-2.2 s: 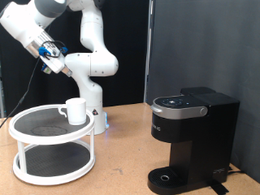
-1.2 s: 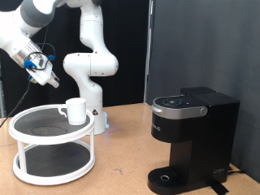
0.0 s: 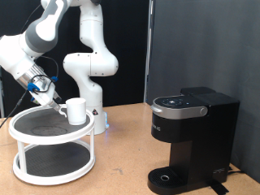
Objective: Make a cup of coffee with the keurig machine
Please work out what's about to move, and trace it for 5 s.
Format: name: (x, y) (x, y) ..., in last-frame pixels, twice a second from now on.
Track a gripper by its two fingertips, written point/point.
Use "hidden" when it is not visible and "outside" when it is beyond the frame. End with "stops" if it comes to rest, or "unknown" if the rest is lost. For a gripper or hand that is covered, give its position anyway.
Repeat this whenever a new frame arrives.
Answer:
white mug: (75, 111) (74, 111) (74, 110) (74, 108) (74, 100) (82, 96) (103, 99) (118, 104) (123, 111) (128, 125) (133, 139)
gripper: (60, 102)/(59, 108) (61, 104)/(60, 109) (61, 107)/(61, 107) (60, 107)/(60, 107) (58, 93)/(58, 93) (68, 93)/(68, 93) (87, 97)/(87, 97) (108, 100)/(108, 100) (109, 107)/(109, 107) (115, 124)/(115, 124) (119, 133)/(119, 133)

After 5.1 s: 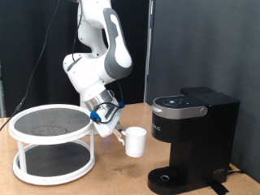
white mug: (134, 141) (145, 147) (154, 151) (160, 155) (161, 159) (162, 163) (163, 167) stops
gripper: (120, 134)/(120, 134) (132, 140)/(132, 140) (140, 144)/(140, 144) (146, 148)/(146, 148) (146, 154)/(146, 154) (149, 159)/(149, 159) (149, 158)/(149, 159) (146, 155)/(146, 161) (136, 143)/(137, 152) (136, 134)/(138, 143) (133, 119)/(137, 128)

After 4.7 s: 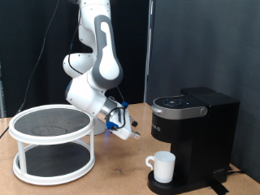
gripper: (137, 127)/(139, 136) (130, 112)/(135, 122) (126, 112)/(132, 120) (126, 101)/(134, 105) (129, 83)/(137, 86) (131, 79)/(139, 81) (144, 70)/(153, 70) (148, 68)/(160, 69) (159, 65)/(173, 64) (169, 66)/(185, 65) (164, 70)/(181, 72)

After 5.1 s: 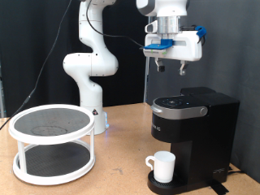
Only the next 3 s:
gripper: (163, 71)/(180, 74) (166, 79)/(172, 81) (167, 91)/(167, 91) (168, 98)/(168, 98) (169, 99)/(169, 99) (170, 100)/(170, 100) (173, 94)/(173, 94)

